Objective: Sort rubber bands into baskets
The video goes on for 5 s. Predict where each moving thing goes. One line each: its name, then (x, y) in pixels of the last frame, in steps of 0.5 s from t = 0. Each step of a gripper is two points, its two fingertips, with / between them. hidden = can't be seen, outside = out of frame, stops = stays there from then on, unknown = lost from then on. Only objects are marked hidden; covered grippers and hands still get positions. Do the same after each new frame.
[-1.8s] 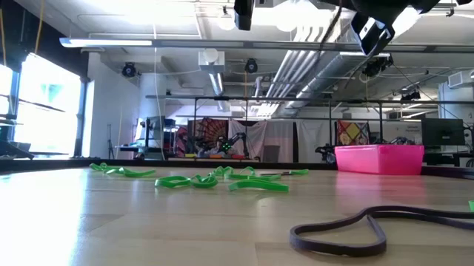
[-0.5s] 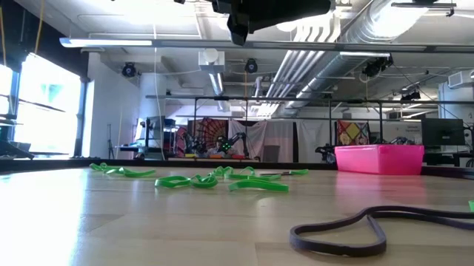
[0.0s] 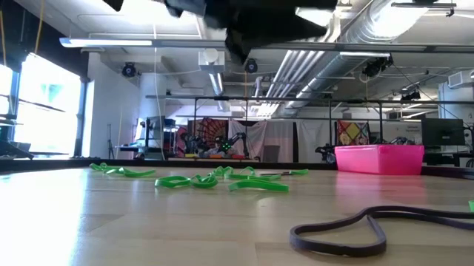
dark purple rubber band: (389, 228) (389, 228) (389, 228) (389, 228) (387, 227) (376, 222) (367, 218) stops
robot's left gripper: (330, 27)/(340, 0) (332, 98)/(341, 82) (370, 153)/(385, 146) (365, 197)/(381, 198) (372, 203)/(394, 206) (368, 223)/(372, 226) (365, 131)/(365, 131) (372, 159)/(383, 158) (358, 192)/(374, 194) (357, 197)/(373, 199) (359, 220)/(376, 225)

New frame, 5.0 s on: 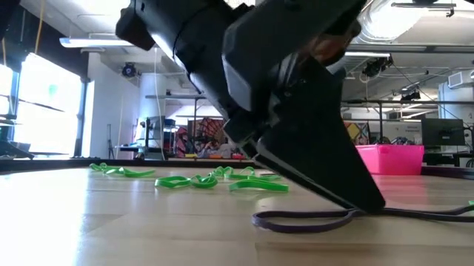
dark purple rubber band: (367, 218) (369, 218) (373, 120) (378, 67) (379, 48) (363, 46) (458, 83) hidden hidden hidden hidden
robot's left gripper: (359, 220)/(376, 225) (381, 219)/(381, 219) (377, 96)/(377, 96) (382, 24)/(382, 24) (381, 9)/(381, 8) outside (364, 34)/(381, 26) (418, 48)/(442, 25) (326, 29)/(328, 11) (234, 34)/(226, 19) (218, 39)/(210, 27)
robot's right gripper: outside outside outside outside outside/(392, 20) (389, 33)/(384, 37) (455, 58)/(455, 58) outside outside outside outside

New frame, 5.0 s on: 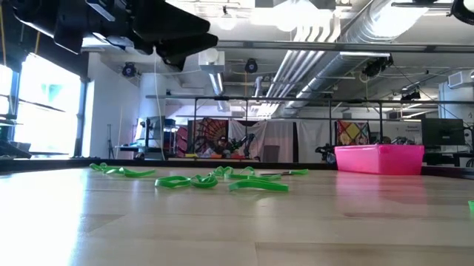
dark purple rubber band: (276, 174) (276, 174) (276, 174) (276, 174) (276, 174) (276, 174) (279, 169) (288, 157) (306, 145) (378, 140) (467, 151)
green rubber band: (298, 172) (298, 172) (298, 172) (298, 172) (298, 172) (298, 172) (300, 172) (306, 172) stops
robot's left gripper: (218, 39)/(210, 27) (217, 41)/(210, 28) (216, 47)/(208, 35) (221, 64)/(218, 59) (224, 78)/(223, 75) (222, 82)/(221, 80) stops
robot's right gripper: outside outside outside outside (326, 138)/(326, 138) (269, 163)/(274, 163) (264, 178)/(267, 177) (280, 163)/(280, 163) (300, 102)/(300, 102) (383, 87)/(383, 87) outside

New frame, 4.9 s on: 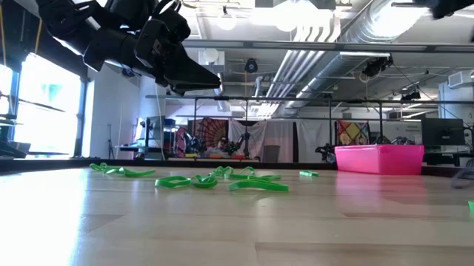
robot's left gripper: (221, 84)/(220, 82) (221, 84)/(220, 82) (221, 84)/(220, 82) (221, 84)/(220, 81) (221, 85)/(220, 82) (216, 97)/(215, 94) (177, 141)/(177, 141) (129, 153)/(131, 157) (106, 158)/(109, 162) (105, 165)/(108, 168) (102, 168)/(102, 169)
robot's right gripper: outside outside outside outside outside outside (363, 133)/(363, 133) (301, 121)/(301, 121) stops

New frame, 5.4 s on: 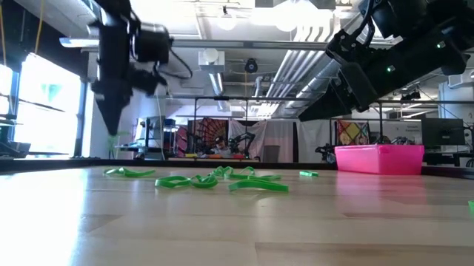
green rubber band: (136, 173) (136, 173) (136, 173) (136, 173) (136, 173) (136, 173) (136, 173) (127, 165) (78, 123) (30, 81) hidden
robot's left gripper: (113, 136)/(113, 136) (43, 84)/(43, 84) outside outside outside (87, 108)/(77, 105) (126, 152)/(112, 152) (128, 170)/(116, 171) (116, 163)/(116, 163) (28, 90)/(28, 90) outside

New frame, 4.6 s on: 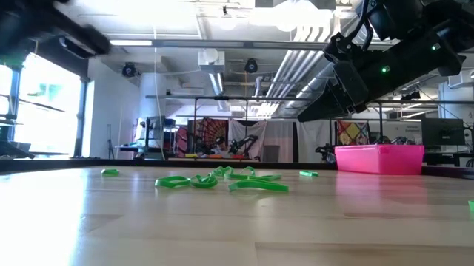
robot's left gripper: outside outside outside outside outside (86, 60)/(86, 60) (122, 109)/(122, 109) (132, 119)/(131, 119) (133, 121)/(132, 120) (135, 137)/(134, 137) (139, 146)/(141, 146)

